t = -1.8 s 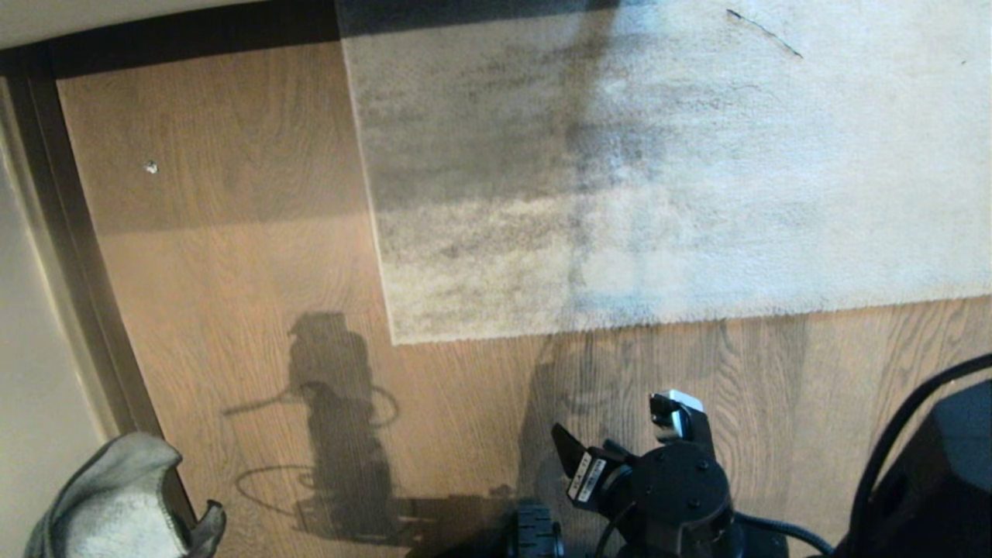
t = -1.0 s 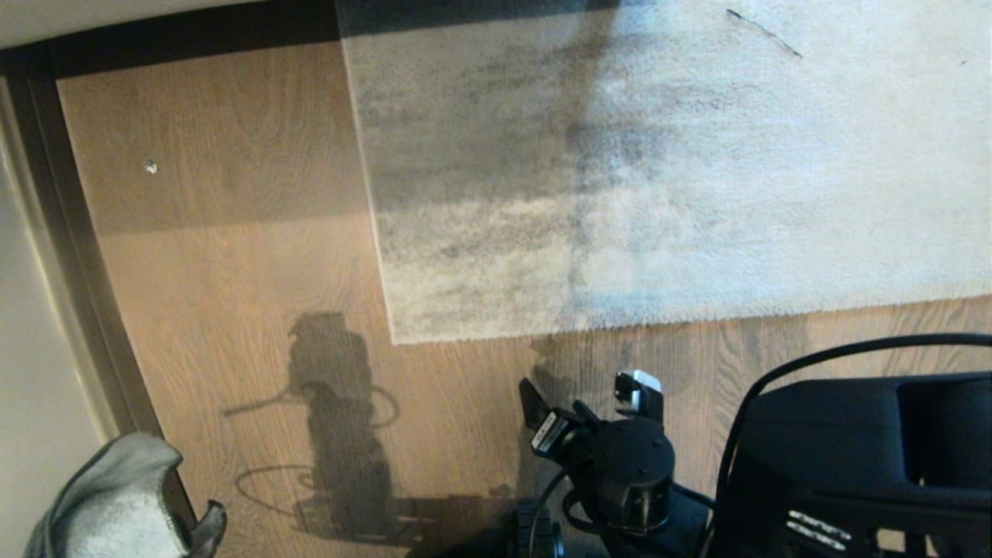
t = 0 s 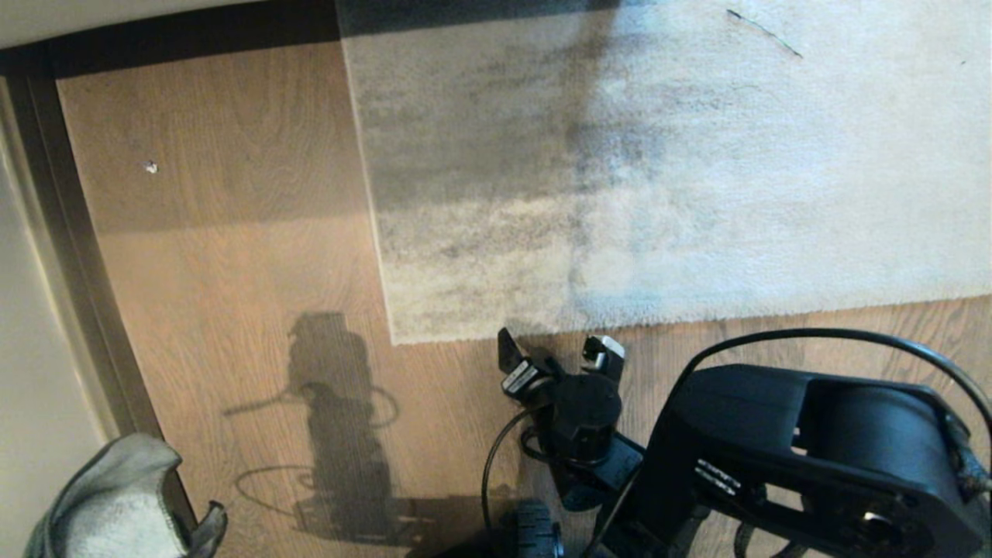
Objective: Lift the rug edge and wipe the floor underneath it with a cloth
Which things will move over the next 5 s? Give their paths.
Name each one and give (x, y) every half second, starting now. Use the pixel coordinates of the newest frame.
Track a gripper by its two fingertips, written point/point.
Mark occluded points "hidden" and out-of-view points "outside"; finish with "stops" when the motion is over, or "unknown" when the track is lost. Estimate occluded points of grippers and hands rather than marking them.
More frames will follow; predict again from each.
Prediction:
light grey rug: (674, 160) (674, 160) (671, 161) (672, 159) (681, 145) (698, 124) (703, 105) (700, 98) (671, 118) (672, 132) (684, 116)
robot's right gripper: (503, 329)/(550, 358) (506, 307)/(550, 338) (509, 289)/(550, 322) (511, 269)/(554, 303) (512, 203)/(555, 242) (508, 135)/(555, 182) (515, 61)/(562, 121) (503, 83)/(568, 120) (500, 183)/(573, 186) (526, 224)/(596, 221) (579, 238)/(647, 234)

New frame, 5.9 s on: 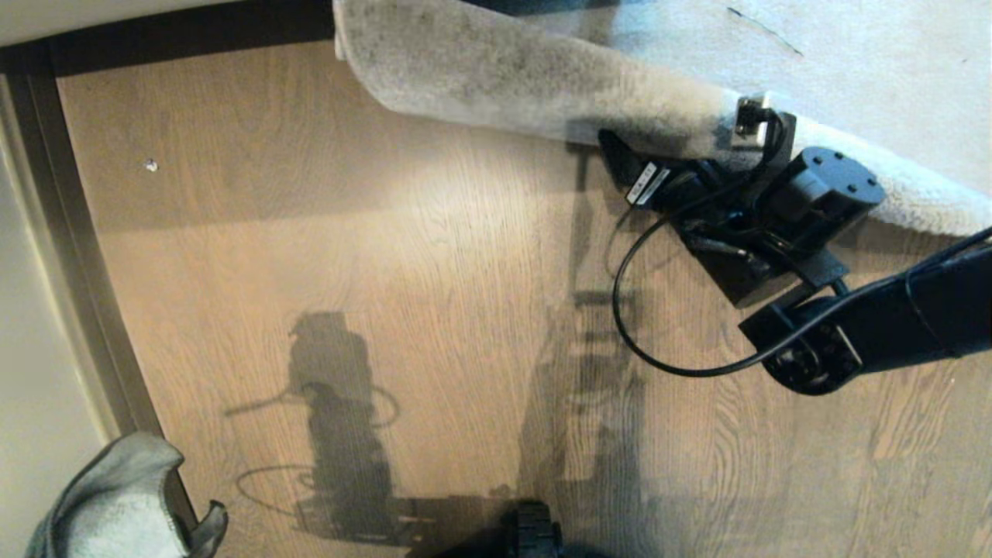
light grey rug: (705, 87) (697, 89) (701, 92) (698, 103) (689, 121) (688, 126) (687, 126) (682, 122) (673, 125) (678, 132) (682, 139)
robot's right gripper: (623, 119)/(688, 133) (637, 25)/(681, 71) (608, 56)/(649, 102) (568, 87)/(584, 155) (546, 116)/(559, 183) (524, 107)/(538, 178) (491, 111)/(506, 177) (489, 133)/(495, 161) (481, 159)/(486, 170) (495, 155)/(499, 167) (545, 188)/(542, 203)

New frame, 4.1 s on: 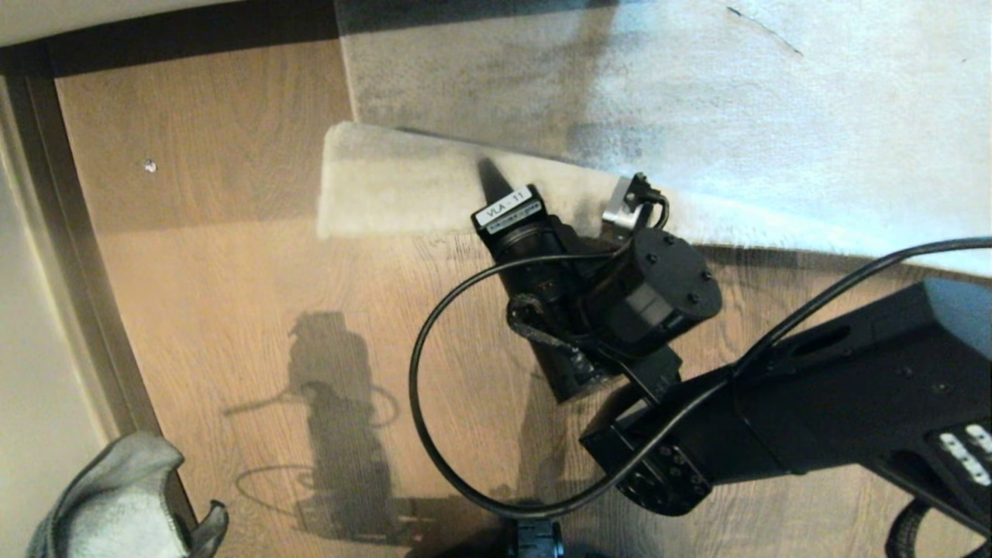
light grey rug: (671, 126) (679, 133) (682, 140) (697, 140) (711, 137) (714, 136) (711, 137) (709, 138) (715, 136) stops
grey and white cloth: (124, 518) (124, 518) (124, 518) (124, 518) (124, 518) (126, 519) (126, 518) (117, 509) (105, 476) (144, 440) (253, 408)
robot's left gripper: outside outside outside outside outside outside outside outside (34, 551)/(39, 553) (104, 465)/(108, 468) (236, 414)/(238, 417)
robot's right gripper: (480, 157)/(486, 168) (499, 160)/(502, 172) (553, 189)/(548, 204) (591, 187)/(585, 200) (617, 169)/(611, 182) (619, 166)/(613, 179) (607, 176)/(601, 189) (607, 175)/(601, 188) (611, 158)/(604, 171) (616, 123)/(608, 137) (616, 121)/(608, 135)

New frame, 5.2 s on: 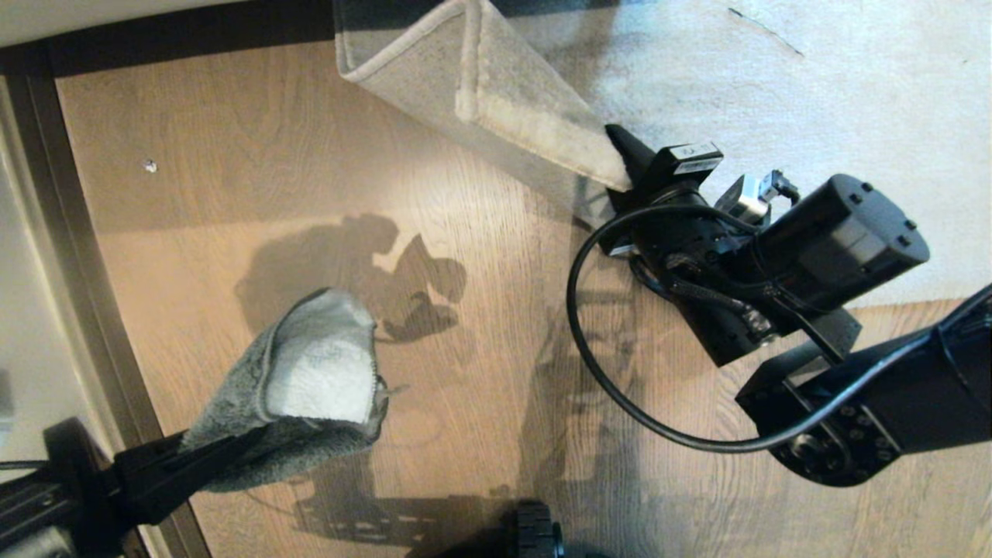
grey and white cloth: (296, 395) (380, 355) (445, 330) (461, 328) (488, 279) (484, 254) (451, 225) (459, 242) (467, 259) (479, 275) (549, 293)
robot's left gripper: (271, 414)/(274, 417) (376, 373)/(378, 376) (435, 351)/(437, 353) (450, 348)/(452, 350) (483, 294)/(485, 295) (481, 249)/(483, 250) (420, 215)/(422, 215) (352, 174)/(355, 174) (404, 225)/(407, 226) (479, 295)/(482, 296) (566, 324)/(570, 324)

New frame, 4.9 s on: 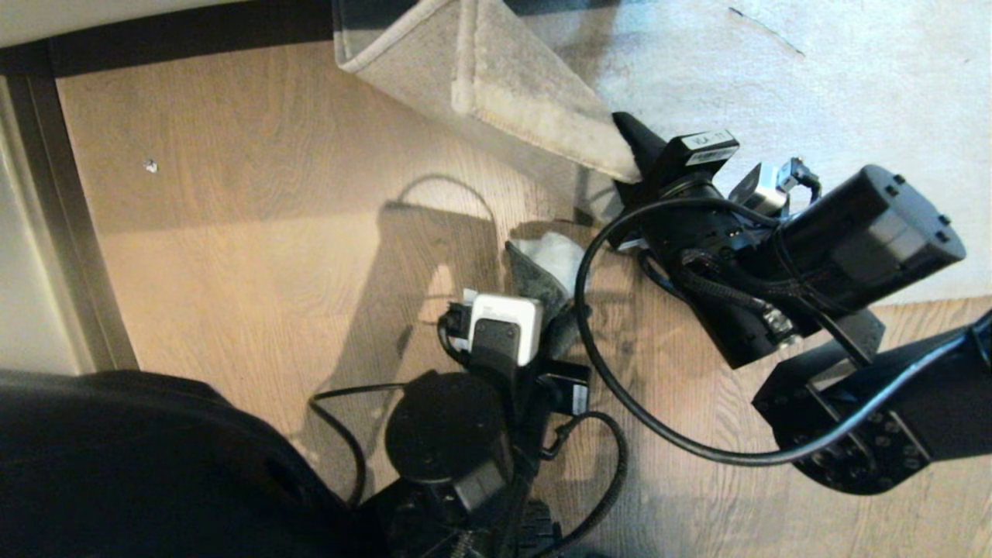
grey and white cloth: (546, 290) (572, 315) (532, 304) (488, 285) (406, 287) (366, 314) (451, 327) (507, 328) (489, 317) (440, 295) (417, 311)
robot's left gripper: (555, 317)/(559, 317) (589, 335)/(593, 335) (529, 319)/(532, 319) (453, 288)/(456, 287) (363, 289)/(365, 288) (329, 329)/(332, 328) (427, 360)/(431, 359) (513, 356)/(516, 355) (479, 340)/(482, 339) (387, 296)/(389, 294) (323, 313)/(326, 311)
robot's right gripper: (623, 107)/(615, 123) (629, 100)/(621, 116) (636, 91)/(627, 108) (637, 91)/(628, 107) (637, 90)/(628, 107) (636, 93)/(627, 109) (635, 93)/(626, 110) (639, 98)/(630, 115) (643, 93)/(634, 109) stops

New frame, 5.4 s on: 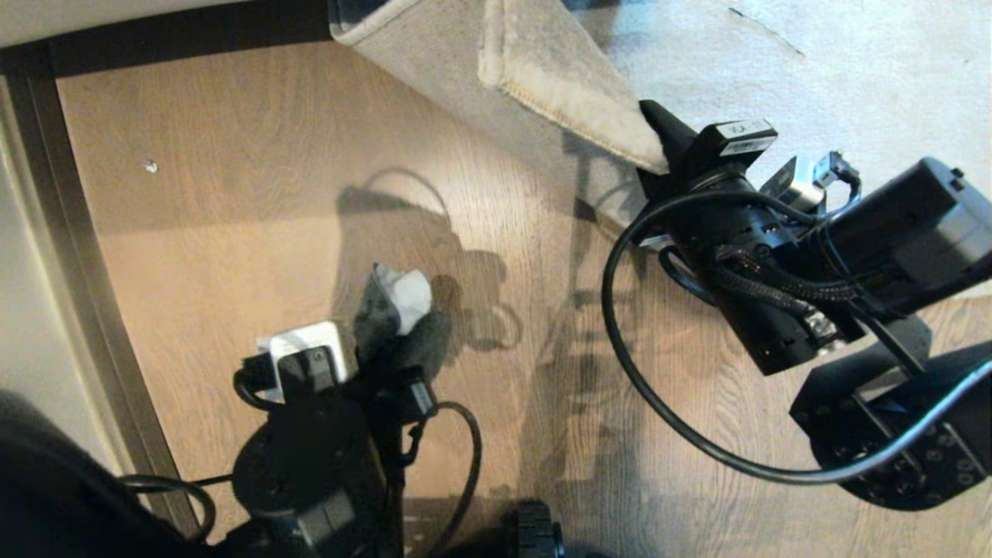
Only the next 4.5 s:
grey and white cloth: (398, 324) (498, 352) (543, 329) (492, 312) (416, 332) (426, 353) (505, 352) (483, 357) (460, 362) (448, 364)
robot's left gripper: (377, 345)/(381, 344) (492, 377)/(496, 376) (542, 360)/(545, 359) (462, 310)/(465, 308) (366, 314)/(369, 312) (399, 406)/(403, 406) (550, 370)/(554, 369) (559, 356)/(562, 355) (487, 409)/(490, 408) (372, 406)/(375, 405)
robot's right gripper: (650, 98)/(640, 114) (648, 102)/(639, 118) (649, 102)/(640, 118) (658, 92)/(648, 109) (668, 88)/(658, 106) (658, 98)/(648, 116) (651, 106)/(642, 124) stops

